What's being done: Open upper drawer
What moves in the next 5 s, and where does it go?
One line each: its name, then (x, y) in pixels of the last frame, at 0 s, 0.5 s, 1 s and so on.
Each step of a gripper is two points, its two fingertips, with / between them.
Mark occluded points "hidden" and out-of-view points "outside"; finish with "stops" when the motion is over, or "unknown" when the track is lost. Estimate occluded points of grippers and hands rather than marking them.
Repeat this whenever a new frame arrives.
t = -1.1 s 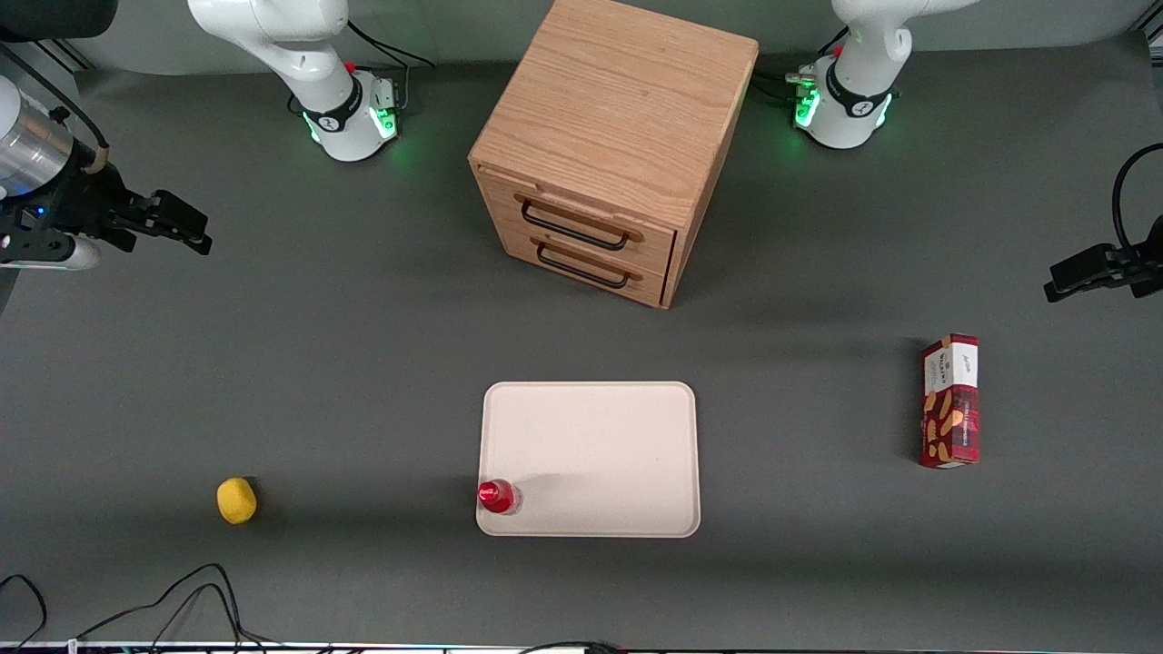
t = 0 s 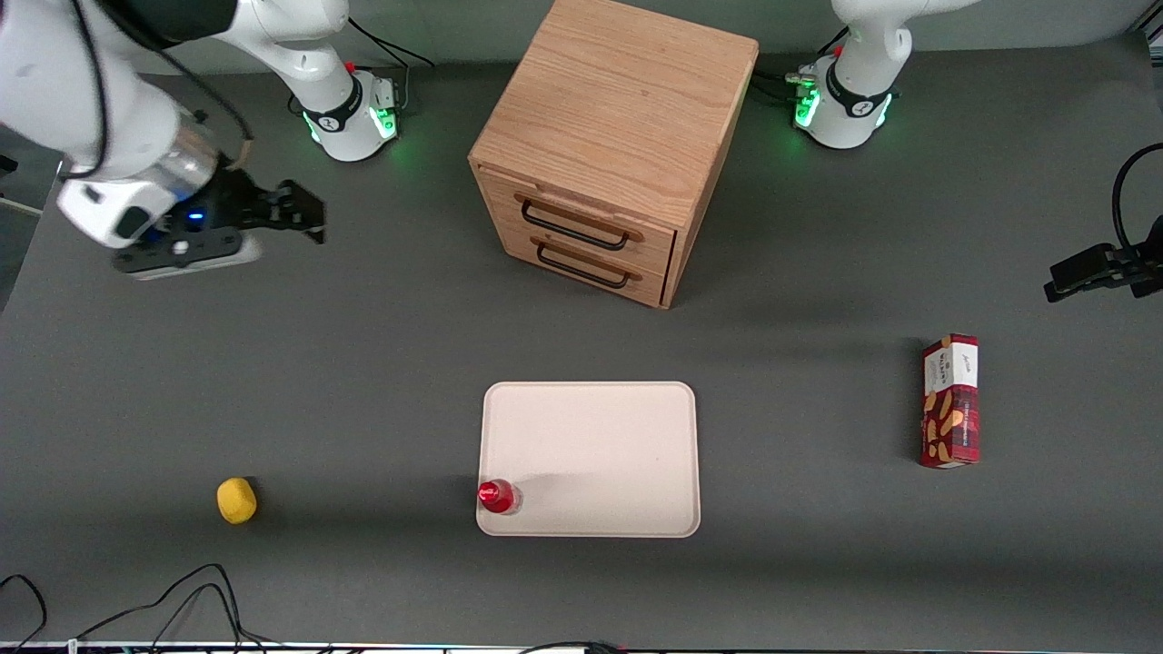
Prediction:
wooden upper drawer with black handle: (605, 160) (605, 160) (605, 160) (605, 160) (605, 160) (605, 160) (605, 160) (605, 160) (602, 166) (598, 176) (590, 193)
gripper: (251, 250)/(319, 238) (384, 228)/(444, 194) (481, 208)/(524, 159) (516, 245)/(548, 189) (536, 254)/(561, 199) (544, 263)/(566, 210) (547, 268)/(568, 215) (551, 281)/(571, 229) (546, 293)/(566, 241) (544, 307)/(566, 256) (536, 331)/(559, 279)

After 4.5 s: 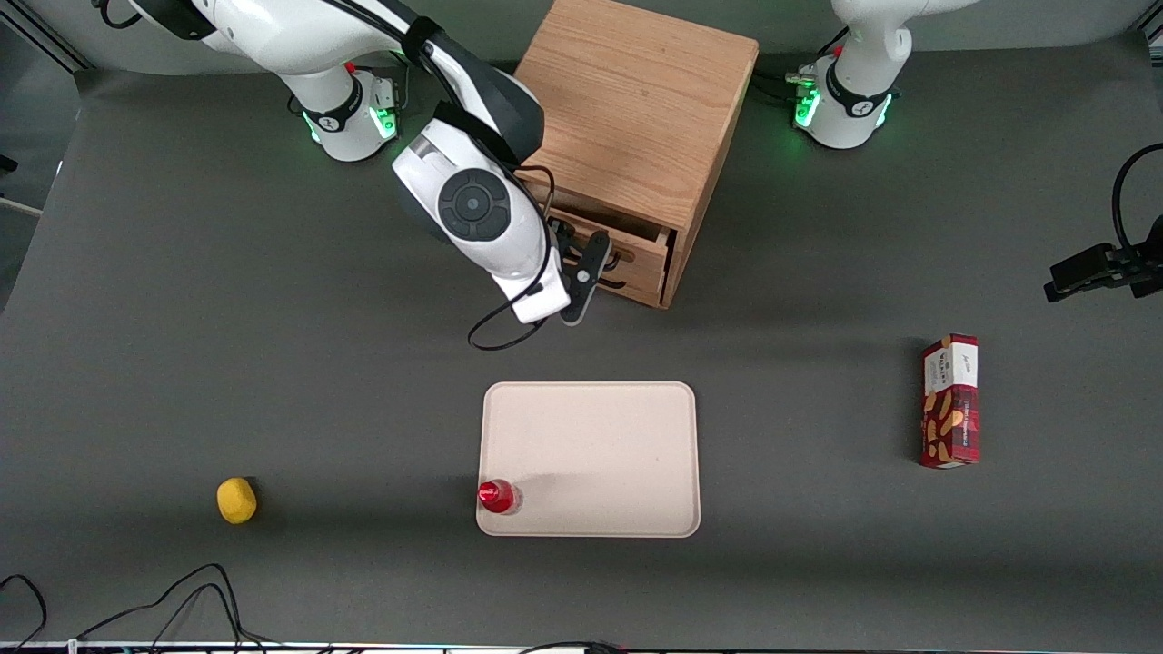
wooden upper drawer with black handle: (598, 176) (590, 193) (582, 210) (574, 230) (566, 248) (562, 257) (558, 267) (555, 274) stops
gripper: (544, 307)/(566, 255) (536, 331)/(559, 279) (521, 349)/(545, 297) (507, 368)/(532, 316) (489, 387)/(515, 334) (485, 394)/(511, 341) (481, 407)/(508, 353) (472, 416)/(500, 362) (472, 419)/(500, 365) (427, 428)/(466, 369) (255, 363)/(322, 322)

